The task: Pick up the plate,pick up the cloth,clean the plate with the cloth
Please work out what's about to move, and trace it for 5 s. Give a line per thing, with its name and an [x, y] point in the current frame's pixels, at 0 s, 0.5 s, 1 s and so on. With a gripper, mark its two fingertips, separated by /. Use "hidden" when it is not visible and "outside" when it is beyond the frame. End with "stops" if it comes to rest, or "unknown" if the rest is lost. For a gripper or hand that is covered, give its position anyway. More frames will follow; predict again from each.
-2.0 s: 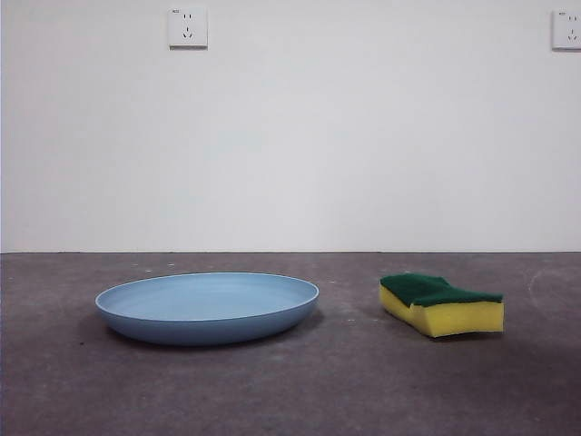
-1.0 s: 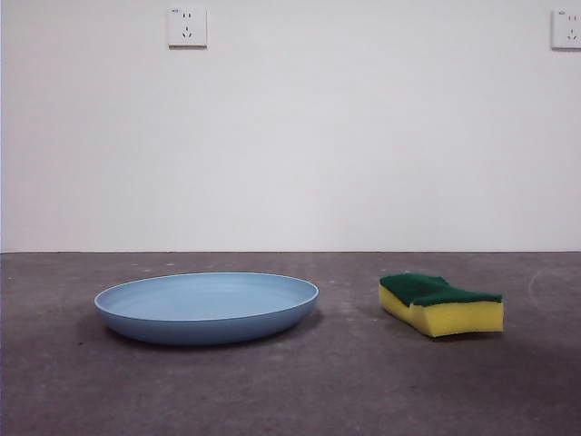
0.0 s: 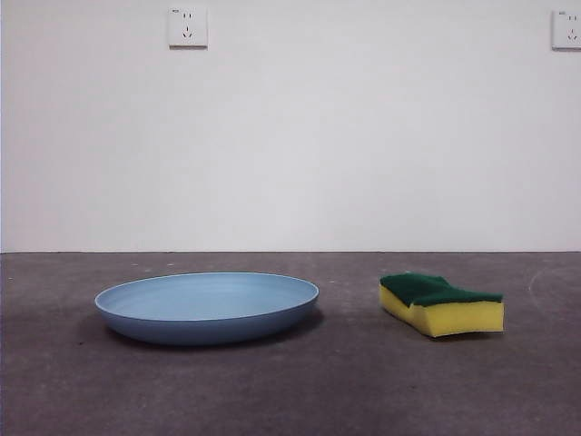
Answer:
blue plate: [207, 308] [207, 308] [207, 308] [207, 308] [208, 310] [184, 179] [158, 123] [156, 141] [217, 220] [248, 231] [271, 223]
yellow and green sponge: [440, 305] [440, 305] [440, 305] [440, 305] [440, 305] [440, 305] [440, 308] [432, 296] [320, 159] [222, 230] [344, 227]
left gripper: outside [44, 149]/[51, 143] [57, 205]/[95, 183] [96, 304]/[134, 291] [119, 307]/[130, 303] [107, 159]/[115, 158] [81, 101]/[89, 99] [81, 116]/[88, 115] [141, 190]/[149, 190] [171, 192]/[180, 191] [184, 187]/[192, 186]
right gripper: outside [554, 149]/[574, 158] [525, 137]/[579, 154] [524, 137]/[579, 154] [521, 136]/[579, 154] [440, 165]/[495, 179] [421, 273]/[463, 273] [422, 289]/[441, 286] [319, 148]/[330, 150] [224, 216]/[237, 219] [341, 221]/[351, 220]

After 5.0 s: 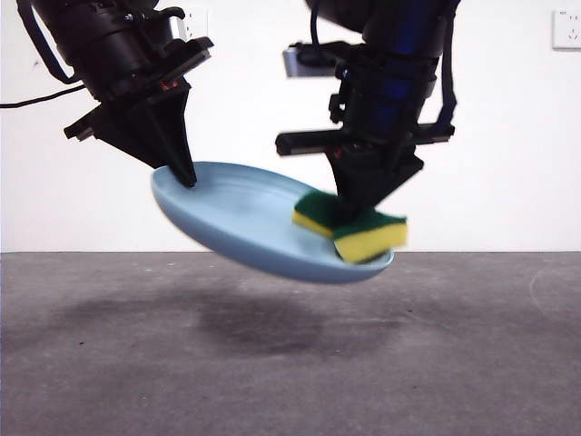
blue plate: [272, 223] [301, 205] [288, 219] [291, 199] [196, 263] [198, 300] [196, 304] stops
yellow and green sponge: [350, 226] [263, 187] [385, 227] [263, 170] [328, 51] [442, 2] [405, 126] [408, 286] [435, 295] [417, 302] [413, 303]
left gripper: [184, 187]/[192, 185] [209, 171]/[217, 168] [195, 186]/[203, 185] [204, 181]/[212, 180] [124, 224]/[133, 224] [118, 290]/[127, 289] [105, 213]/[161, 210] outside outside outside outside
right gripper: [346, 221]/[356, 220] [251, 180]/[264, 181] [377, 221]/[388, 220] [258, 164]/[270, 166] [328, 31]/[341, 35] outside [400, 122]/[412, 122] [403, 277]/[414, 275] [383, 295]/[448, 283] [410, 110]/[438, 111] outside

